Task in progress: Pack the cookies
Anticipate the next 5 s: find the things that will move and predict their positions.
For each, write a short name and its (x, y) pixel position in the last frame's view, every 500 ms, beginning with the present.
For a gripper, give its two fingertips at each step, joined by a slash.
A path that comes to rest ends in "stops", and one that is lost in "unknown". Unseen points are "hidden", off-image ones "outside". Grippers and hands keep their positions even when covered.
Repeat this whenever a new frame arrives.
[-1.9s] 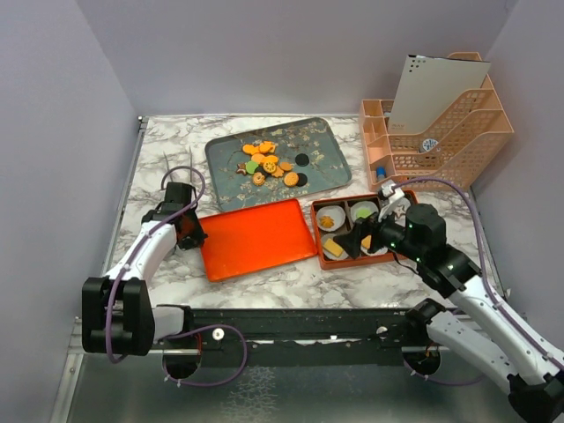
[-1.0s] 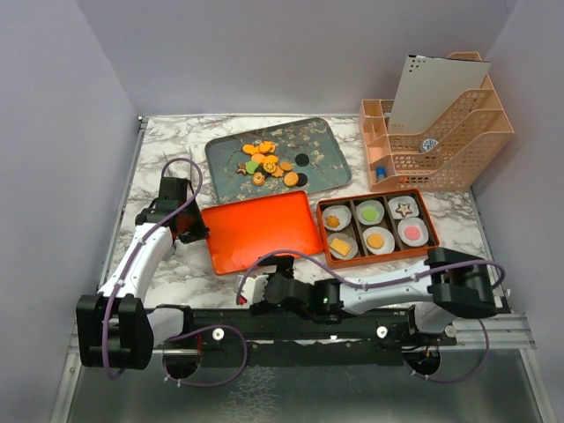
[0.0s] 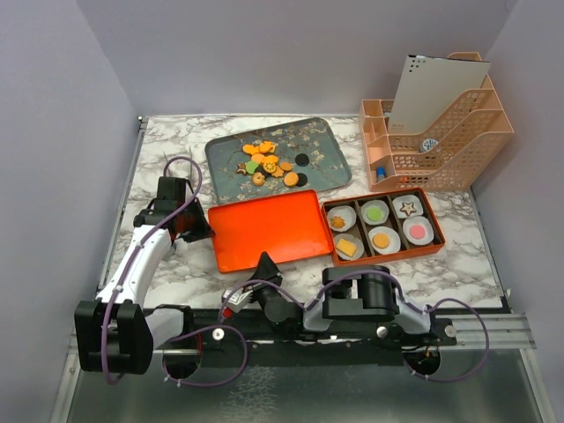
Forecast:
orange box lid: (271, 230) (272, 223) (281, 222) (300, 223) (302, 234) (296, 244) (292, 249) (278, 245) (253, 204) (236, 204) (227, 192)
robot's left gripper: (214, 232)/(214, 232) (205, 199)/(214, 196) (203, 160)/(219, 162) (216, 170)/(245, 196) (248, 197)/(259, 232) (265, 227)/(266, 256) (266, 246)/(266, 254) (254, 243)/(255, 250) (236, 203)/(241, 208) (219, 187)/(225, 189) (202, 184)/(207, 183)
robot's right gripper: (260, 254)/(260, 252) (260, 242)/(261, 239) (275, 238)/(276, 233) (310, 240)/(313, 235) (316, 252)/(318, 247) (311, 259)/(312, 253) (305, 260)/(306, 255) (296, 261)/(307, 223) (305, 242)/(333, 210) (311, 222)/(342, 205) (317, 244)/(346, 234)

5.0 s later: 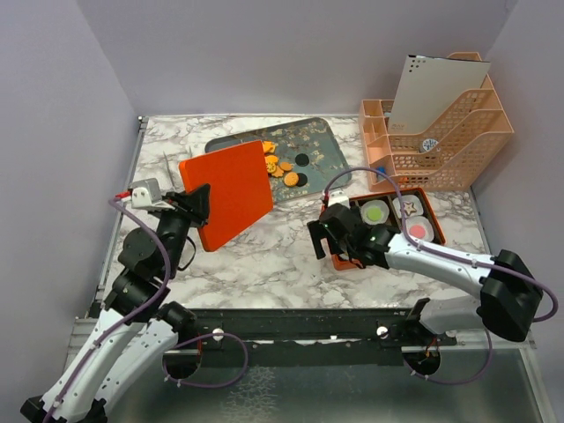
orange box lid: (227, 192) (206, 194) (203, 194) (224, 194) (268, 192) (313, 200) (341, 213) (348, 221) (348, 226) (340, 228) (330, 229)
orange compartment cookie box: (382, 227) (370, 230) (342, 234) (338, 234) (337, 234) (337, 234) (338, 234) (340, 234) (339, 235) (334, 235) (327, 236)
robot's left gripper: (201, 184)/(207, 183) (183, 191)/(187, 189) (179, 192)/(183, 190) (200, 186)/(204, 185) (239, 171)/(242, 169) (288, 183)/(290, 181) (312, 196)/(313, 194) (313, 202)/(314, 200) (313, 210)/(314, 207) (299, 214)/(300, 211) (286, 219)/(288, 216)
robot's right gripper: (317, 245)/(346, 234) (296, 259)/(323, 248) (260, 263)/(286, 248) (295, 238)/(323, 226) (341, 219)/(370, 216) (362, 200)/(390, 204) (375, 196)/(402, 203) (373, 209)/(399, 216) (376, 214)/(403, 223) (370, 216)/(396, 225) (357, 221)/(380, 227)

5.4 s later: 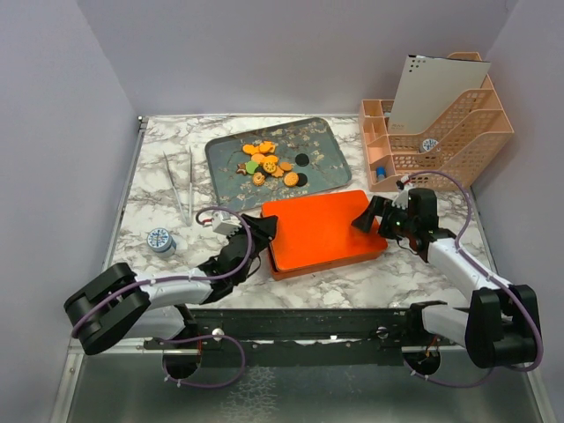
orange box lid: (323, 230) (322, 231) (319, 230) (317, 231) (318, 231) (319, 231) (318, 231) (317, 231) (314, 233) stops
robot's left gripper: (267, 222)/(275, 216) (245, 230)/(262, 221) (259, 243)/(275, 236) (262, 244)/(272, 238) (262, 246)/(269, 240) (264, 245)/(269, 240) (263, 246)/(268, 241) (260, 246)/(264, 241) (250, 251)/(261, 243) (248, 257)/(263, 247) (259, 271)/(271, 264)

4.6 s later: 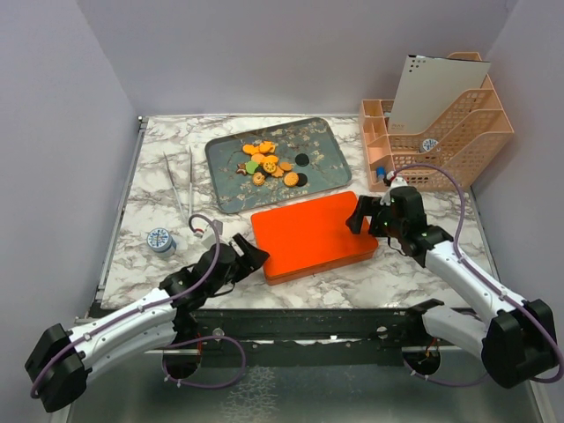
orange box lid: (313, 234) (313, 234) (316, 232) (323, 225) (323, 224) (322, 225) (322, 225) (322, 224) (322, 222) (339, 238) (340, 246)
orange compartment cookie box: (314, 240) (314, 240) (317, 238) (323, 231) (323, 231) (322, 231) (322, 231) (322, 230) (322, 228) (338, 243) (340, 251)
robot's left gripper: (251, 263)/(267, 254) (261, 271)/(270, 265) (268, 268)/(273, 265) (272, 254)/(277, 251) (269, 251)/(277, 248) (247, 228)/(260, 221) (260, 204)/(268, 200) (262, 200)/(266, 199) (266, 203)/(266, 203) (282, 224)/(282, 224) (266, 232)/(274, 229)
robot's right gripper: (348, 222)/(374, 223) (347, 231)/(372, 233) (346, 234)/(372, 236) (353, 232)/(379, 235) (353, 232)/(380, 235) (355, 211)/(383, 214) (360, 193)/(386, 196) (358, 197)/(376, 200) (357, 198)/(370, 200) (372, 205)/(386, 208) (367, 203)/(387, 207)

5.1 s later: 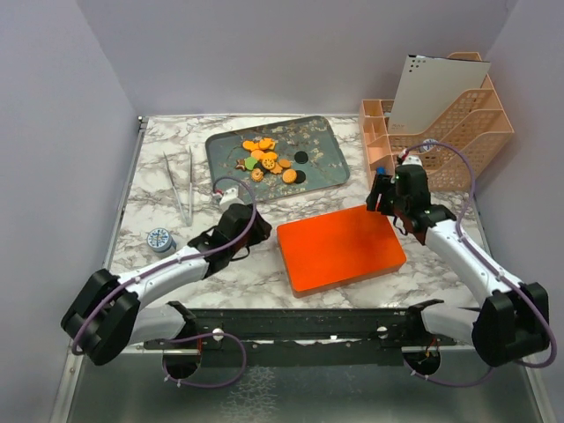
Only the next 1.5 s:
robot's left gripper: (260, 228)/(270, 225) (212, 209)/(239, 201) (158, 215)/(187, 212) (157, 217)/(190, 215)
robot's right gripper: (368, 200)/(389, 203) (396, 193)/(428, 200) (417, 210)/(447, 219) (420, 212)/(450, 221)

